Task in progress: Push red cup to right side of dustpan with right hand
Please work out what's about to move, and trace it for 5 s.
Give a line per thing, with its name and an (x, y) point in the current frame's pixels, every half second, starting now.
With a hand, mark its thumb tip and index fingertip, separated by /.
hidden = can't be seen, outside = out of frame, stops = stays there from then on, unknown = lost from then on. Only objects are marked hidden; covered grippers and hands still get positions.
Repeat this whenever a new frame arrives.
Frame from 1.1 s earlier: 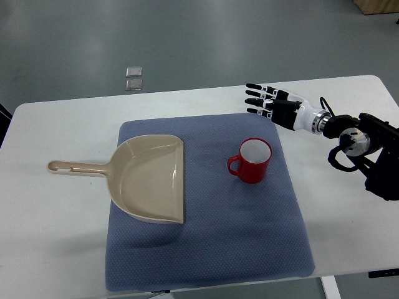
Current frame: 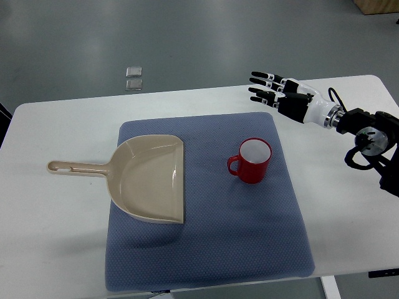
red cup: (252, 161) (252, 161) (252, 161) (252, 161) (252, 161) (252, 161) (250, 163) (248, 164) (246, 166) (237, 172) (226, 177)
right robot hand: (251, 98)/(252, 73) (272, 96)/(272, 72) (287, 107)/(282, 77) (287, 138)/(280, 108) (279, 155)/(270, 125) (273, 160)/(262, 130) (263, 165)/(252, 134) (254, 170)/(242, 139) (244, 175)/(231, 144) (234, 180)/(221, 148) (224, 185)/(209, 153)

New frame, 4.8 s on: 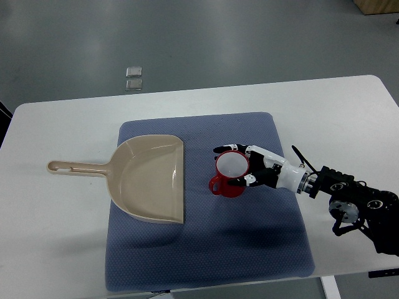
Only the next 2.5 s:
red cup: (231, 174) (220, 182) (212, 187) (208, 190) stops
right robot hand: (228, 182)/(214, 150) (218, 190)/(203, 157) (211, 195)/(194, 161) (208, 194)/(190, 159) (217, 175)/(199, 140) (233, 143)/(223, 113)

